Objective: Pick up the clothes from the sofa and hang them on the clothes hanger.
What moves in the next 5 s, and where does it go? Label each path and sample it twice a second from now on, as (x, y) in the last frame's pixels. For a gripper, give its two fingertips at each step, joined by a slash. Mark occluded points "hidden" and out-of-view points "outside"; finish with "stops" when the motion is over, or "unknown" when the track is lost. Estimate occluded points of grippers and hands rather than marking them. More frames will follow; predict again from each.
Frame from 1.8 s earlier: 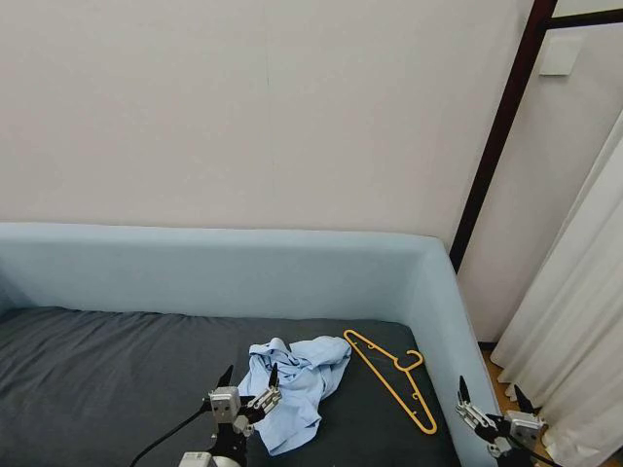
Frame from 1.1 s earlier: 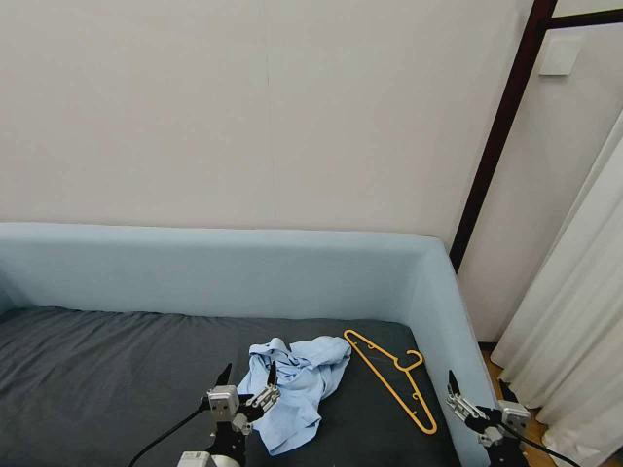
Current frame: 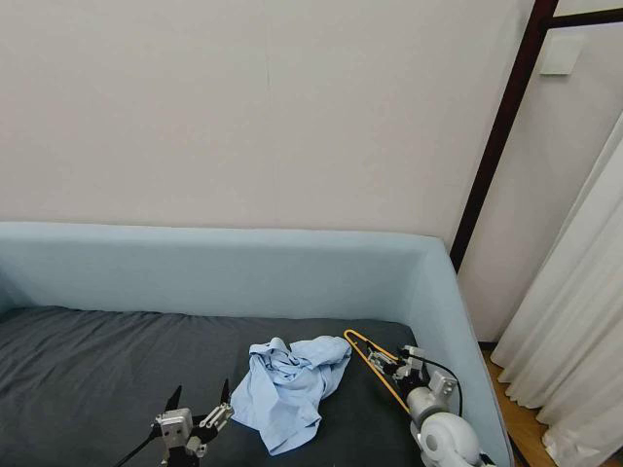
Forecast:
light blue shirt: (289, 388) (289, 388) (289, 388) (289, 388) (289, 388) (289, 388) (291, 373) (325, 320) (337, 333) (342, 365) (347, 396)
robot's left gripper: (183, 389)/(226, 381) (162, 387)/(207, 378) (146, 384)/(194, 374) (140, 386)/(191, 376) (134, 389)/(186, 380) (132, 390)/(185, 381) (147, 389)/(197, 380) (162, 383)/(209, 375) (166, 379)/(212, 372) (170, 375)/(215, 369) (158, 377)/(204, 369)
robot's right gripper: (399, 350)/(371, 342) (384, 356)/(357, 349) (360, 359)/(337, 342) (349, 366)/(326, 353) (339, 365)/(326, 355) (329, 356)/(328, 355) (339, 299)/(339, 299) (358, 221)/(358, 221) (338, 255)/(338, 255) (324, 421)/(324, 421) (337, 400)/(319, 396)

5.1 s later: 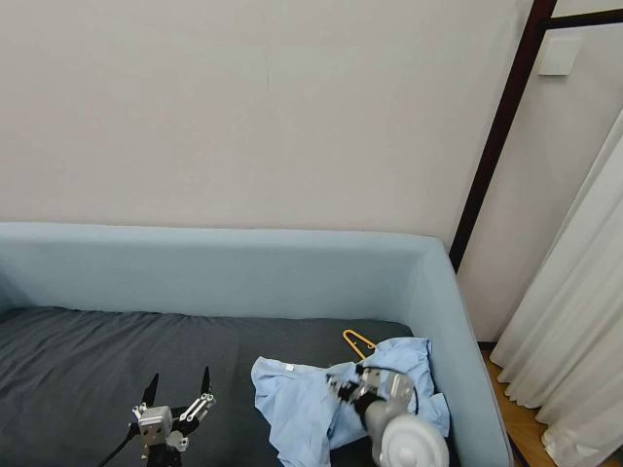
light blue shirt: (349, 403) (347, 403) (347, 403) (347, 403) (347, 401) (346, 384) (332, 311) (323, 299) (320, 333) (317, 367) (315, 380)
robot's left gripper: (158, 377)/(204, 370) (153, 382)/(200, 374) (148, 383)/(196, 374) (146, 382)/(194, 372) (150, 381)/(198, 372) (147, 379)/(195, 370) (143, 376)/(190, 366) (145, 374)/(191, 364) (156, 375)/(201, 366) (159, 376)/(204, 368) (162, 378)/(206, 369)
robot's right gripper: (351, 381)/(331, 374) (396, 374)/(370, 355) (406, 379)/(380, 362) (408, 371)/(392, 361) (402, 364)/(401, 364) (387, 318)/(386, 317) (351, 233)/(351, 233) (325, 260)/(325, 260) (356, 398)/(355, 398) (394, 388)/(374, 390) (407, 406)/(371, 408)

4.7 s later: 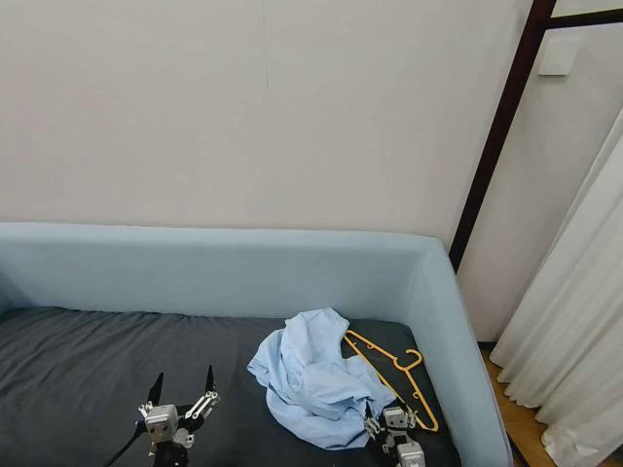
robot's left gripper: (163, 376)/(208, 368) (159, 381)/(203, 372) (135, 385)/(182, 375) (136, 385)/(183, 374) (144, 381)/(189, 371) (151, 379)/(195, 369) (154, 379)/(198, 370) (157, 378)/(201, 368) (155, 377)/(199, 367) (155, 378)/(199, 369) (147, 380)/(192, 370)
robot's right gripper: (397, 400)/(370, 404) (371, 391)/(337, 401) (340, 392)/(315, 416) (350, 387)/(330, 409) (353, 362)/(328, 382) (358, 369)/(331, 388) (352, 372)/(323, 391) (361, 382)/(332, 402) (363, 403)/(335, 428) (351, 386)/(321, 406) (354, 395)/(328, 417)

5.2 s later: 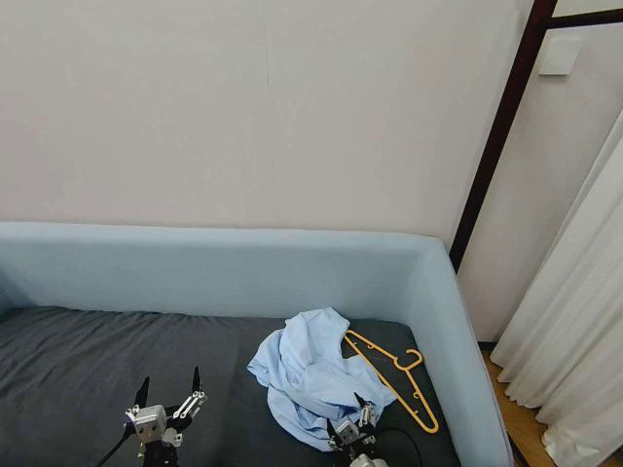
light blue shirt: (315, 380) (315, 380) (315, 380) (315, 380) (315, 380) (315, 380) (314, 381) (309, 369) (300, 362) stops
robot's left gripper: (149, 380)/(194, 370) (149, 380)/(194, 370) (148, 380)/(193, 370) (150, 380)/(194, 369) (147, 381)/(192, 371) (155, 379)/(198, 369) (162, 377)/(204, 368) (209, 352)/(246, 354) (240, 359)/(275, 365) (243, 355)/(278, 361) (270, 352)/(295, 355)
robot's right gripper: (355, 395)/(330, 418) (354, 396)/(333, 420) (353, 390)/(334, 414) (352, 372)/(330, 394) (347, 361)/(326, 380) (340, 361)/(331, 370) (331, 352)/(331, 352) (318, 297)/(318, 297) (292, 288)/(292, 288) (296, 294)/(296, 294) (308, 292)/(308, 293)

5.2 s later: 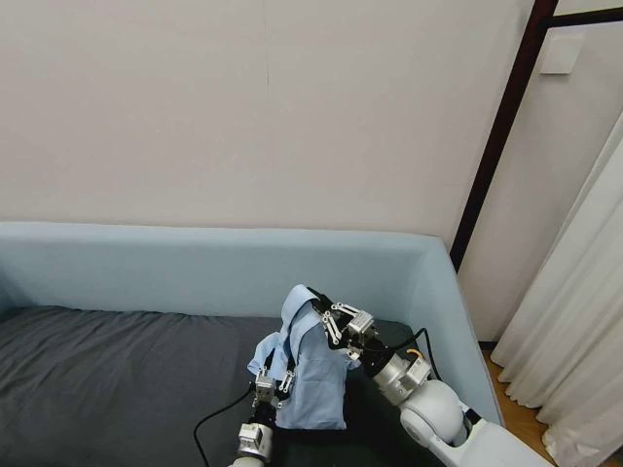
light blue shirt: (306, 365) (306, 360) (288, 329) (267, 322) (256, 375) (250, 399) stops
robot's left gripper: (274, 351)/(290, 354) (279, 351)/(279, 351) (214, 266)/(214, 266) (165, 209)/(165, 209) (166, 270)/(166, 270) (181, 318)/(181, 318) (182, 320)/(182, 320) (182, 318)/(182, 318) (187, 314)/(187, 315) stops
robot's right gripper: (310, 292)/(309, 292) (320, 289)/(320, 289) (351, 265)/(351, 265) (355, 212)/(354, 212) (330, 289)/(330, 289) (309, 331)/(308, 331) (370, 360)/(355, 369) (426, 386)/(398, 395) (431, 376)/(406, 384) (422, 377)/(407, 381) (414, 385)/(412, 385)

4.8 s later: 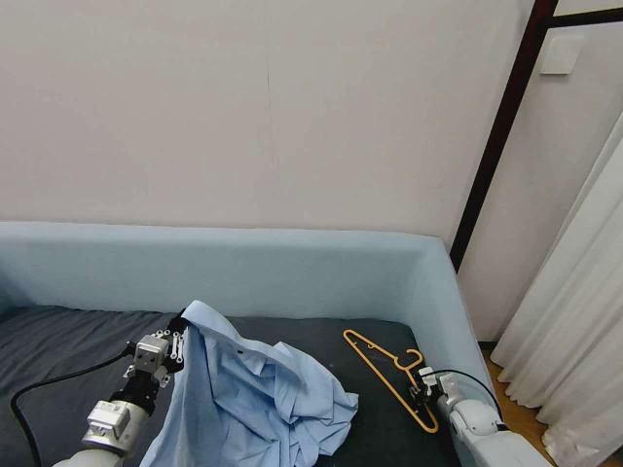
light blue shirt: (247, 400) (247, 399) (247, 398) (246, 398) (247, 397) (247, 396) (253, 392) (263, 386) (265, 384) stops
yellow plastic hanger: (392, 377) (372, 357) (353, 337) (333, 323) (317, 335) (300, 347) (292, 343) (298, 323) (304, 313) (310, 304) (312, 298)
robot's left gripper: (184, 312)/(184, 312) (185, 313)/(185, 313) (181, 310)/(181, 311) (177, 307)/(177, 307) (175, 305)/(176, 305) (183, 306)/(183, 306) (215, 323)/(215, 323) (257, 329)/(257, 329) (273, 345)/(273, 345) (236, 339)/(256, 346) (191, 304)/(235, 332)
robot's right gripper: (416, 381)/(409, 383) (417, 384)/(416, 384) (404, 329)/(403, 329) (375, 334)/(374, 334) (346, 382)/(345, 382) (330, 363)/(329, 364) (330, 342)/(329, 342) (328, 329)/(327, 330) (339, 310)/(337, 311) (343, 287)/(342, 287) (344, 292)/(343, 292)

